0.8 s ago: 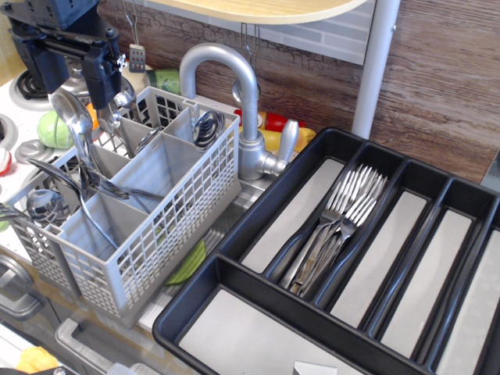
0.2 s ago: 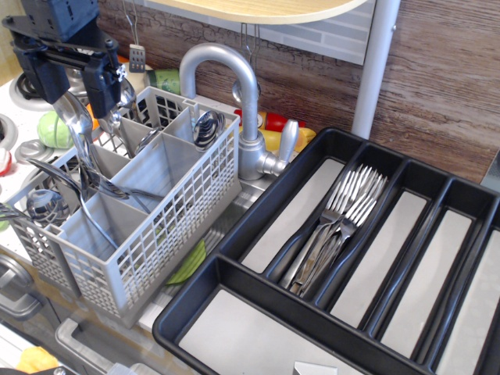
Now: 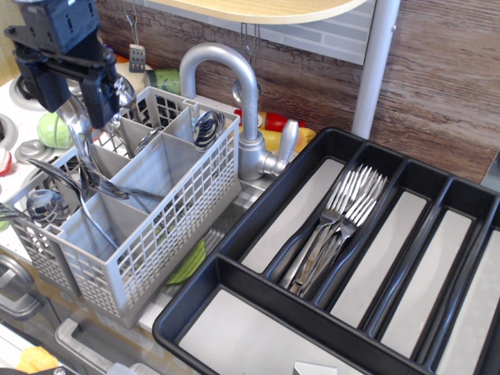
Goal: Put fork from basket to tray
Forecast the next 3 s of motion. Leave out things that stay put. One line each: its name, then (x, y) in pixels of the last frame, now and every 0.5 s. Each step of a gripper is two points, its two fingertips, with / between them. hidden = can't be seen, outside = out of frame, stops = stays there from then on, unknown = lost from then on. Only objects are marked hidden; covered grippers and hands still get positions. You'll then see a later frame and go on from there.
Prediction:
silver fork: (118, 188) (118, 188) (120, 188) (124, 188) (127, 145) (198, 139) (269, 133)
black robot gripper: (57, 107)/(99, 125) (60, 121)/(97, 141) (69, 132)/(95, 146) (84, 142)/(100, 150) (95, 72)/(114, 76) (176, 65)/(198, 68) (256, 59)/(281, 61)

